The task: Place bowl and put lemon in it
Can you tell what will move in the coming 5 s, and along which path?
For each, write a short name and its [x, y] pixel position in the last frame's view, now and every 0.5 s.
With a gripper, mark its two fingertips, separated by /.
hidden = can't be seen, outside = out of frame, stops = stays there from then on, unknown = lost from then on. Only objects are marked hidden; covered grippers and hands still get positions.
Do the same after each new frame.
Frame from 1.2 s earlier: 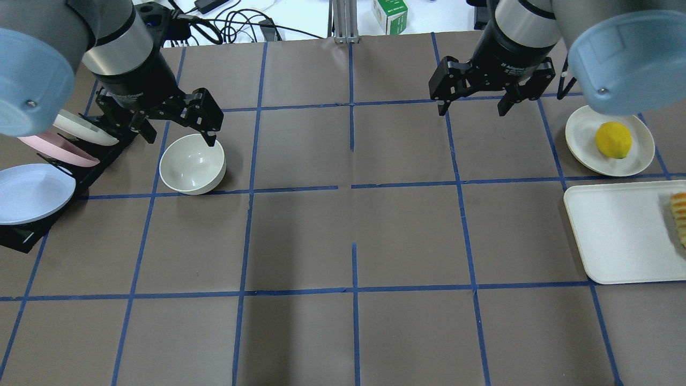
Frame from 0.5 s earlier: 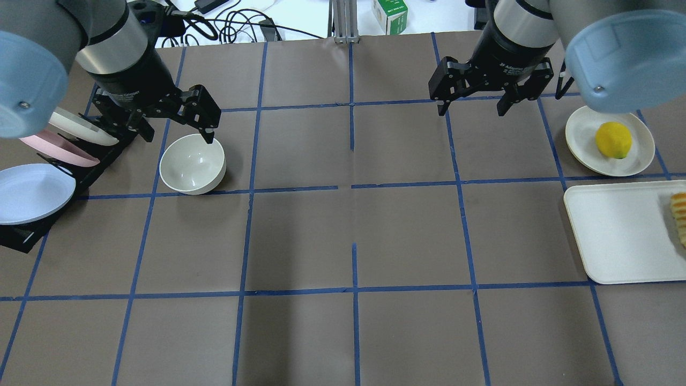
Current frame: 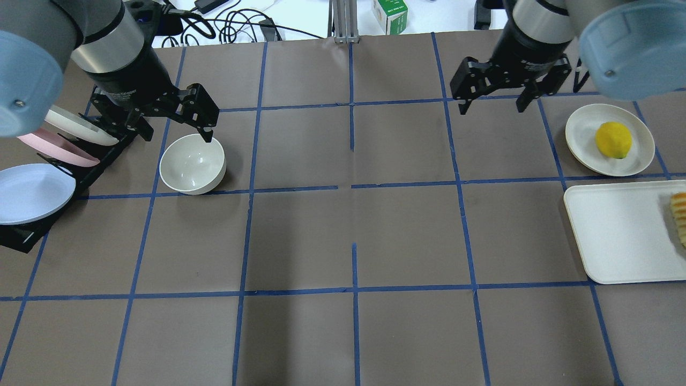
white bowl: [193, 164] [193, 164] [193, 164] [193, 164] [194, 162] [199, 150] [242, 123] [307, 129] [342, 155] [345, 167] [345, 167]
yellow lemon: [613, 139] [613, 139] [613, 139] [613, 139] [613, 139] [617, 134] [643, 115] [612, 115] [532, 116] [485, 116] [443, 119]
robot's left gripper: [149, 135]/[203, 135] [121, 128]/[170, 125] [121, 141]/[163, 136] [143, 157]/[179, 152] [160, 163]/[185, 159] [173, 155]/[173, 155] [205, 125]/[205, 125] [287, 139]/[287, 139] [314, 168]/[314, 168] [316, 176]/[325, 173] [256, 135]/[294, 124]
robot's right gripper: [508, 110]/[560, 105] [641, 118]/outside [654, 125]/outside [615, 137]/[651, 132] [598, 147]/[630, 143] [606, 141]/[627, 138] [634, 120]/[661, 117] [603, 124]/[635, 122] [497, 120]/[531, 122] [467, 118]/[501, 120] [425, 122]/[455, 123]

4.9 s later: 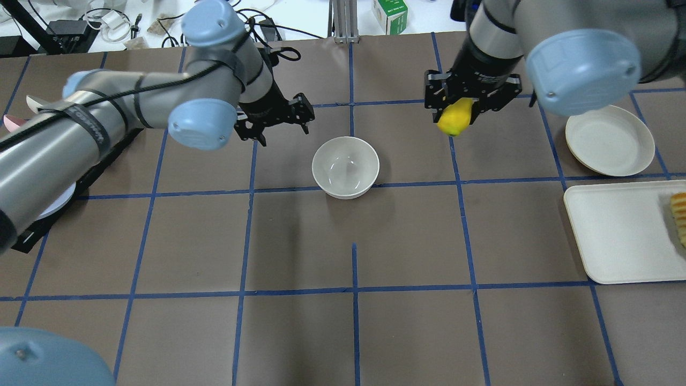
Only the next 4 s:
yellow lemon: [456, 116] [375, 144] [346, 165] stops
robot's left gripper: [268, 143]/[305, 132] [174, 104]/[220, 98] [145, 109]/[198, 104] [153, 116]/[206, 109] [150, 127]/[204, 121] [146, 134]/[201, 129] [144, 141]/[198, 136] stops
robot's right gripper: [436, 119]/[467, 121] [355, 145]/[381, 145] [331, 167]/[354, 167] [333, 174]/[356, 174] [327, 157]/[366, 158] [384, 126]/[434, 128] [465, 119]/[525, 121] [474, 122]/[534, 120] [473, 125]/[533, 123]

